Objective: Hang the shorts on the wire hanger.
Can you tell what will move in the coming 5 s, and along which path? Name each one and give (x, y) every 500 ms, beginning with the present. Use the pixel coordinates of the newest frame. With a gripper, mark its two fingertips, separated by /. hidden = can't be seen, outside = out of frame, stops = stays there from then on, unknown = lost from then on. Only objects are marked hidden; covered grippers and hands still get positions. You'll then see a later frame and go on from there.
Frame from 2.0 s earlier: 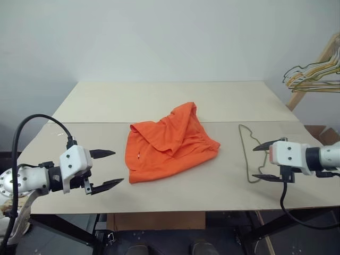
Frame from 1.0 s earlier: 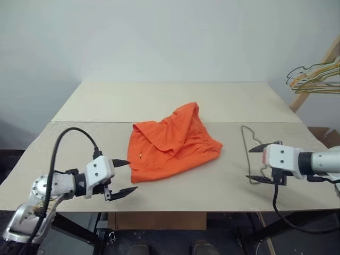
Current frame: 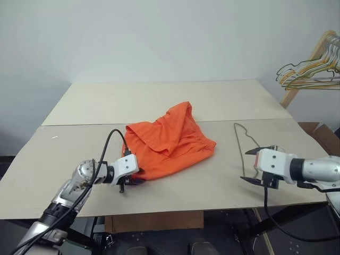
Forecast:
orange shorts: (166, 144) (165, 143) (159, 143) (157, 143) (155, 144) (155, 145) (162, 128) (164, 57) (160, 109) (157, 161) (158, 169)
green wire hanger: (251, 150) (250, 149) (251, 150) (248, 149) (247, 148) (246, 148) (247, 148) (245, 147) (245, 147) (244, 147) (248, 149)
left gripper: (144, 171)/(146, 181) (140, 174)/(141, 175) (124, 167)/(124, 169) (118, 167)/(119, 170) (118, 167)/(119, 170) (120, 164)/(120, 167) (120, 122)/(120, 124) (97, 19)/(98, 22) (106, 117)/(108, 119) (116, 214)/(117, 217) (114, 188)/(113, 217)
right gripper: (244, 154)/(240, 177) (241, 154)/(237, 177) (238, 150)/(236, 173) (203, 147)/(206, 167) (195, 152)/(199, 161) (197, 154)/(198, 157) (210, 119)/(210, 122) (227, 33)/(226, 36) (219, 103)/(219, 106) (210, 173)/(211, 175) (217, 162)/(224, 182)

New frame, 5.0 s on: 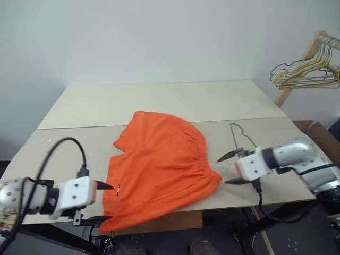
orange shorts: (158, 169) (158, 169) (155, 170) (153, 171) stops
green wire hanger: (248, 149) (248, 149) (244, 148) (239, 147) (229, 107) (204, 89) (184, 86) (177, 85) (150, 79) (155, 88) (155, 89)
left gripper: (114, 188)/(113, 217) (134, 143)/(141, 173) (144, 148)/(150, 179) (148, 152)/(152, 183) (149, 116)/(163, 134) (163, 94)/(172, 99) (175, 83)/(178, 85) (171, 81)/(173, 83) (142, 78)/(144, 80) (136, 89)/(138, 91) (137, 90)/(138, 92)
right gripper: (217, 162)/(224, 182) (237, 145)/(234, 154) (235, 150)/(230, 156) (234, 151)/(232, 153) (224, 119)/(223, 121) (201, 109)/(200, 111) (185, 111)/(184, 113) (186, 108)/(177, 117) (195, 125)/(189, 136) (180, 151)/(180, 160) (167, 149)/(167, 157)

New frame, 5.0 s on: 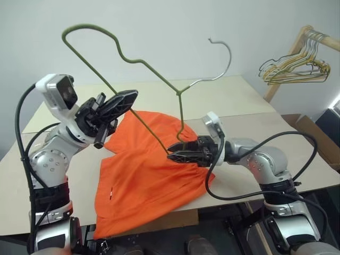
orange shorts: (151, 171) (151, 171) (152, 171) (152, 171) (154, 170) (155, 170) (154, 170) (151, 170) (151, 169) (153, 168) (155, 162)
green wire hanger: (155, 89) (165, 83) (194, 92) (219, 138) (235, 165) (238, 167) (232, 165) (221, 160) (212, 155) (207, 150) (204, 139)
left gripper: (137, 90)/(138, 92) (142, 112)/(145, 120) (149, 152)/(155, 169) (149, 162)/(156, 185) (153, 171)/(159, 196) (155, 171)/(162, 196) (156, 171)/(162, 196) (155, 174)/(162, 199) (155, 176)/(163, 201) (157, 178)/(164, 203) (157, 170)/(164, 196)
right gripper: (167, 149)/(167, 157) (172, 149)/(172, 151) (193, 151)/(193, 153) (226, 179)/(226, 181) (246, 195)/(246, 197) (249, 197)/(249, 199) (246, 196)/(246, 198) (238, 190)/(238, 192) (227, 183)/(227, 185) (221, 176)/(221, 178) (217, 167)/(217, 169)

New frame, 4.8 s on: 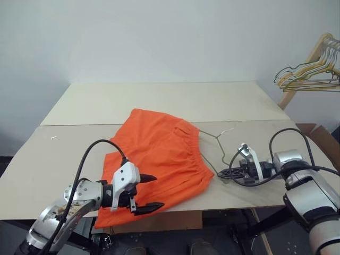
orange shorts: (154, 167) (157, 156) (156, 155) (151, 159) (148, 163) (147, 165) (143, 163) (141, 162) (141, 161) (146, 161) (156, 164)
green wire hanger: (205, 148) (203, 126) (197, 118) (188, 121) (181, 125) (178, 127) (172, 119) (168, 114) (167, 112) (163, 115) (158, 128)
left gripper: (158, 178)/(165, 204) (156, 158)/(164, 184) (152, 103)/(159, 129) (155, 90)/(156, 113) (155, 111)/(155, 123) (153, 119)/(153, 122) (147, 113)/(147, 116) (143, 109)/(143, 112) (141, 108)/(141, 111) (135, 112)/(135, 115) (126, 123)/(127, 126)
right gripper: (217, 173)/(217, 175) (216, 158)/(216, 159) (213, 150)/(213, 151) (207, 148)/(207, 149) (204, 148)/(204, 150) (204, 146)/(203, 151) (223, 144)/(219, 152) (210, 147)/(205, 152) (189, 149)/(187, 152) (192, 148)/(192, 150) (205, 147)/(205, 148)

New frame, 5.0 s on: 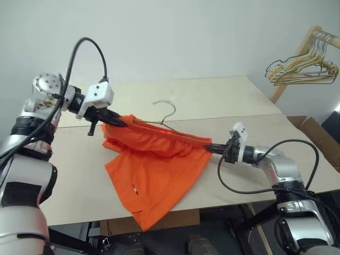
orange shorts: (156, 164) (164, 158) (170, 157) (173, 159) (177, 158) (184, 155) (190, 152) (222, 148) (263, 144) (295, 143) (307, 144)
green wire hanger: (158, 128) (165, 122) (169, 124) (171, 127) (176, 124) (187, 114) (199, 105) (244, 103) (307, 107) hidden hidden
left gripper: (126, 123)/(127, 126) (135, 117)/(135, 121) (142, 118)/(142, 122) (145, 121)/(146, 124) (145, 118)/(146, 124) (141, 108)/(143, 124) (137, 99)/(140, 123) (137, 83)/(146, 107) (152, 90)/(162, 114) (162, 93)/(172, 117) (166, 96)/(175, 121)
right gripper: (205, 147)/(205, 148) (209, 132)/(209, 134) (207, 126)/(207, 129) (205, 126)/(204, 133) (207, 130)/(205, 137) (213, 129)/(212, 134) (219, 129)/(219, 131) (255, 130)/(255, 133) (301, 130)/(301, 132) outside outside

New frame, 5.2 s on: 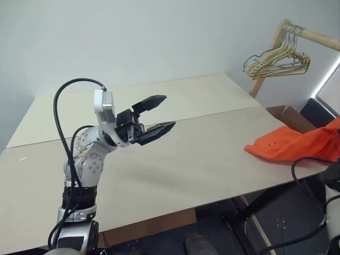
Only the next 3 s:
orange shorts: (304, 143) (304, 145) (302, 148) (303, 150) (312, 156) (324, 164) (335, 171)
left gripper: (167, 97)/(176, 122) (168, 100)/(177, 126) (169, 101)/(177, 128) (168, 101)/(176, 129) (153, 113)/(163, 138) (134, 129)/(146, 150) (118, 142)/(133, 160)
right gripper: outside outside outside outside (300, 77)/(289, 98) (256, 101)/(245, 120) (220, 120)/(208, 138)

